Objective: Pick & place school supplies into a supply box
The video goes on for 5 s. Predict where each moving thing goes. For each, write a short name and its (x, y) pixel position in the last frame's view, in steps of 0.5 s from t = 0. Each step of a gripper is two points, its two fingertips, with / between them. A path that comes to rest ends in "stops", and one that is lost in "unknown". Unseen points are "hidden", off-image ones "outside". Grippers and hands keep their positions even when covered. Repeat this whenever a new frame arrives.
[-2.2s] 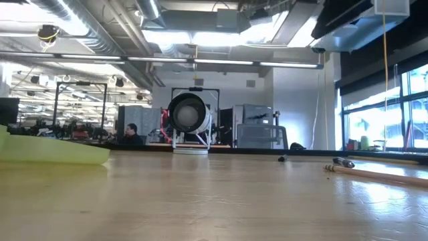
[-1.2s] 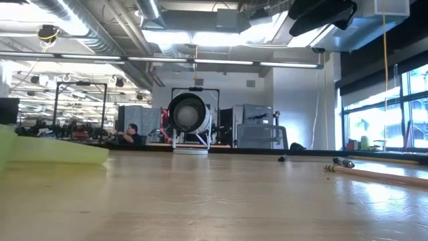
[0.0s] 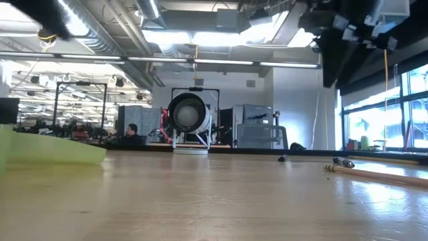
robot's left gripper: (72, 40)/(64, 32) (126, 57)/(128, 55) (126, 57)/(128, 55) (124, 59)/(126, 56) (138, 56)/(139, 55) (196, 30)/(196, 24) outside outside outside outside outside
robot's right gripper: (327, 88)/(339, 89) (337, 146)/(351, 145) (341, 166)/(356, 167) (355, 171)/(359, 170) (321, 140)/(323, 140) outside outside outside outside outside outside/(252, 17)

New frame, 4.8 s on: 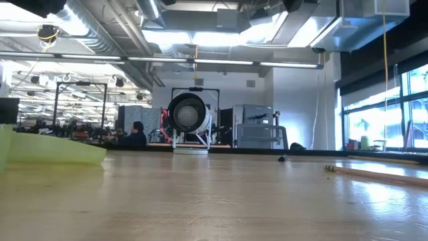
gray and black marker: hidden (211, 19) (65, 71) hidden hidden hidden hidden hidden hidden hidden hidden
robot's left gripper: outside outside (112, 37)/(110, 33) outside outside outside (66, 96)/(60, 92) (96, 92)/(94, 90) stops
robot's right gripper: outside (302, 87)/(305, 98) (314, 120)/(323, 125) (304, 122)/(313, 126) (304, 122)/(313, 126) (311, 125)/(319, 128) (325, 142)/(333, 142) (323, 153)/(328, 154) (323, 156)/(328, 157) (333, 181)/(337, 179) (336, 181)/(336, 180)

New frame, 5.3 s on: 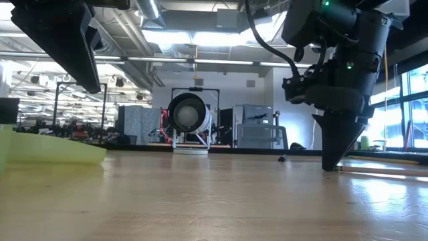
wooden pencil: (383, 171) (376, 171) (369, 170) (359, 140) (350, 110) (278, 34) hidden hidden hidden hidden (206, 4)
robot's left gripper: (97, 92)/(94, 90) (97, 92)/(94, 90) (98, 92)/(96, 90) (118, 79)/(116, 76) (149, 91)/(147, 87) (175, 24)/(171, 17) (182, 33)/(169, 6) outside outside outside outside
robot's right gripper: (330, 176)/(330, 176) (314, 168)/(314, 168) (303, 165)/(303, 165) (297, 146)/(298, 146) (266, 98)/(266, 99) outside outside outside outside outside outside

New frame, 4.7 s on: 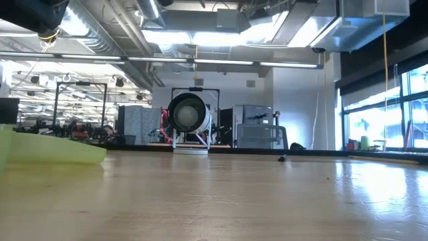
wooden pencil: (202, 2) (208, 6) (209, 7) (180, 28) (94, 17) hidden hidden hidden hidden hidden hidden
robot's left gripper: outside outside outside outside (117, 34)/(117, 33) outside outside outside outside (122, 38)/(119, 32) (131, 55)/(130, 53)
robot's right gripper: outside outside outside (252, 1)/(254, 17) (315, 57)/(319, 58) (319, 101)/(324, 97) (317, 105)/(322, 101) (316, 105)/(321, 101) (319, 105)/(324, 100) (278, 102)/(292, 100) (254, 112)/(270, 110)

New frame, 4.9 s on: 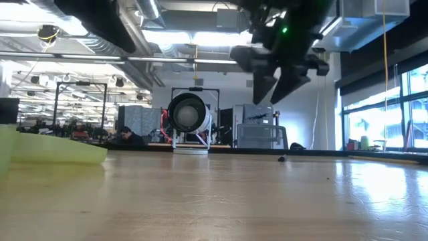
black pen: (282, 159) (282, 159) (282, 159) (282, 159) (282, 159) (286, 158) (287, 157) (284, 135) hidden hidden hidden
robot's left gripper: (133, 52)/(131, 49) (133, 55)/(130, 53) (132, 55)/(129, 53) (130, 56)/(127, 54) (130, 56)/(126, 54) (130, 56)/(126, 54) (129, 56)/(126, 54) (127, 56)/(123, 53) outside outside outside
robot's right gripper: (255, 105)/(272, 104) (259, 138)/(276, 134) (271, 147)/(290, 144) (269, 145)/(288, 143) (278, 161)/(297, 162) (282, 163)/(298, 164) (289, 164)/(293, 164) (298, 145)/(302, 144) (260, 51)/(263, 52) outside outside

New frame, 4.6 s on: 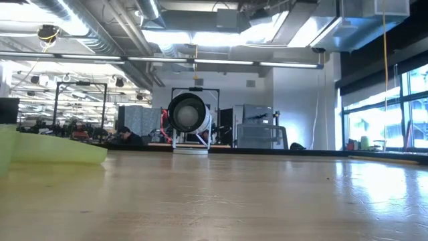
robot's right gripper: outside outside outside outside outside outside outside outside outside outside/(261, 7) (336, 64)/(327, 76)

